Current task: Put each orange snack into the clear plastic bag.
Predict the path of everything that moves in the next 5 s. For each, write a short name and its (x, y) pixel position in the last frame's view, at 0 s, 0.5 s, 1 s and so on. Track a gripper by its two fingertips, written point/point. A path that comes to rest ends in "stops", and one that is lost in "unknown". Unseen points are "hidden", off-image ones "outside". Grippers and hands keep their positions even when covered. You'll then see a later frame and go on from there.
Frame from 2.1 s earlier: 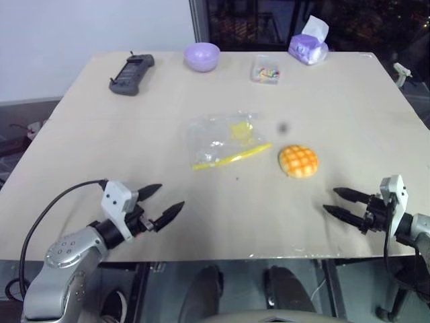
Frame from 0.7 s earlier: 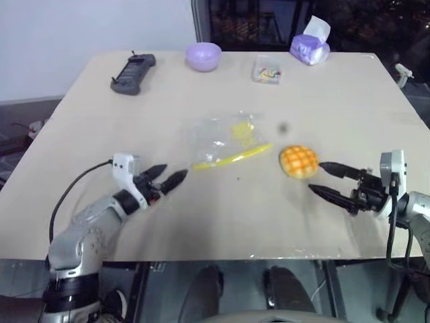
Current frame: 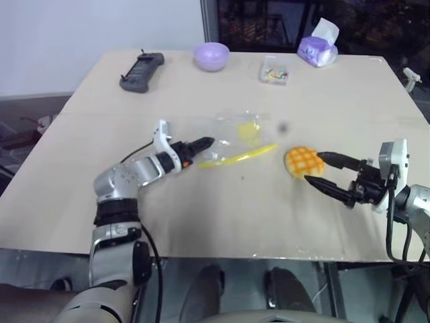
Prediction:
clear plastic bag with yellow zipper: (232, 139) (242, 139) (235, 138) (229, 139) (226, 141) (219, 131) (212, 123) (211, 121) (214, 120) (222, 120) (222, 120)
round orange bun: (304, 163) (302, 161) (297, 157) (291, 154) (286, 151) stops
left gripper: (210, 138)/(215, 139) (219, 148)/(224, 150) (218, 140)/(222, 141) (212, 140)/(216, 140) (208, 144)/(212, 145) (192, 126)/(197, 132) (207, 136)/(216, 147) (205, 133)/(208, 138) (207, 129)/(210, 133) (201, 133)/(204, 136) (202, 135)/(204, 138)
right gripper: (316, 154)/(304, 176) (314, 146)/(300, 169) (286, 134)/(275, 155) (264, 133)/(260, 149) (253, 139)/(255, 145) (247, 124)/(249, 129) (244, 118)/(245, 122) (245, 113)/(245, 119) (246, 110)/(245, 116) (276, 109)/(263, 125) (241, 122)/(238, 125)

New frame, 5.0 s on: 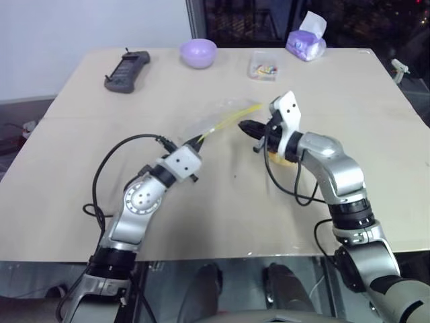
clear plastic bag with yellow zipper: (222, 120) (224, 124) (229, 129) (239, 130) (233, 125) (222, 120) (228, 122) (233, 122) (233, 122) (234, 123) (237, 128)
round orange bun: (284, 151) (284, 151) (284, 151) (284, 151) (284, 151) (286, 149) (280, 148) (268, 137) (269, 135) (269, 134) (265, 133)
left gripper: (202, 135)/(204, 138) (209, 138)/(212, 141) (216, 141)/(219, 144) (219, 140)/(222, 142) (206, 130)/(209, 133) (202, 130)/(205, 133) (208, 132)/(210, 136) (214, 135)/(216, 139) (214, 136)/(216, 139) (216, 137)/(218, 140) (223, 141)/(225, 144)
right gripper: (241, 122)/(238, 125) (238, 125)/(235, 129) (236, 127)/(234, 134) (237, 115)/(235, 142) (256, 115)/(247, 144) (296, 141)/(276, 158) (288, 142)/(276, 154) (275, 133)/(269, 141) (277, 131)/(270, 139) (277, 129)/(270, 138) (272, 128)/(266, 136)

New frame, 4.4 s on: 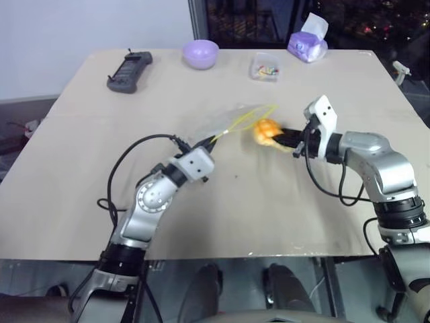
clear plastic bag with yellow zipper: (233, 122) (236, 127) (239, 132) (250, 136) (253, 137) (256, 137) (256, 136) (262, 134) (272, 132) stops
round orange bun: (270, 134) (266, 133) (262, 133) (251, 133) (245, 141) (247, 139) (247, 139) (257, 136) (269, 133) stops
left gripper: (215, 136)/(217, 139) (222, 140)/(224, 144) (228, 144)/(230, 148) (242, 154)/(243, 158) (230, 141)/(232, 145) (232, 140)/(234, 143) (231, 141)/(233, 144) (233, 135)/(235, 138) (237, 126)/(239, 130) stops
right gripper: (278, 129)/(271, 138) (273, 128)/(267, 136) (268, 127)/(262, 134) (258, 127)/(252, 134) (286, 129)/(276, 142) (310, 134)/(300, 151) (296, 132)/(292, 140) (302, 127)/(300, 135) (297, 117)/(293, 133) (262, 111)/(259, 131) (249, 117)/(247, 133)

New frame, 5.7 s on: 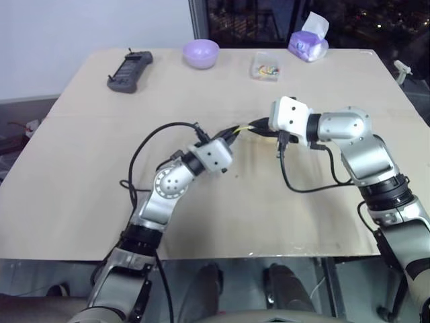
clear plastic bag with yellow zipper: (271, 131) (275, 132) (278, 132) (271, 134) (265, 135) stops
round orange bun: (269, 132) (272, 133) (272, 132) (265, 136) (260, 140) (259, 140) stops
left gripper: (239, 126)/(241, 130) (213, 120)/(215, 123) (219, 119)/(221, 122) (229, 114)/(237, 124) (234, 110)/(244, 127) (235, 112)/(245, 128) (236, 114)/(246, 130) (240, 118)/(244, 125) (241, 121)/(243, 124) stops
right gripper: (249, 124)/(248, 129) (273, 122)/(272, 128) (282, 120)/(281, 125) (270, 116)/(269, 122) (262, 113)/(261, 119) (262, 114)/(261, 120) (262, 116)/(261, 121) (263, 116)/(261, 121) (265, 109)/(260, 129) (264, 112)/(260, 128) (262, 115)/(261, 124)

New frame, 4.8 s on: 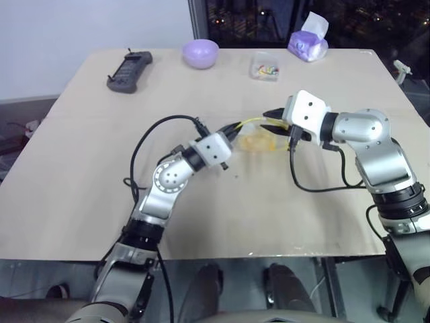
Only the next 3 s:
clear plastic bag with yellow zipper: (265, 135) (265, 135) (264, 137) (254, 132) (256, 131) (256, 113) (250, 138)
round orange bun: (256, 141) (256, 141) (257, 140) (249, 137) (250, 135) (246, 121) (242, 137)
left gripper: (241, 122)/(243, 126) (241, 124)/(243, 128) (240, 126)/(241, 130) (220, 117)/(222, 121) (220, 114)/(222, 119) (220, 94)/(224, 99) (216, 133)/(221, 139)
right gripper: (263, 114)/(260, 125) (262, 117)/(261, 121) (261, 119)/(260, 124) (277, 120)/(276, 124) (294, 118)/(293, 123) (298, 101)/(296, 107) (293, 145)/(291, 152)

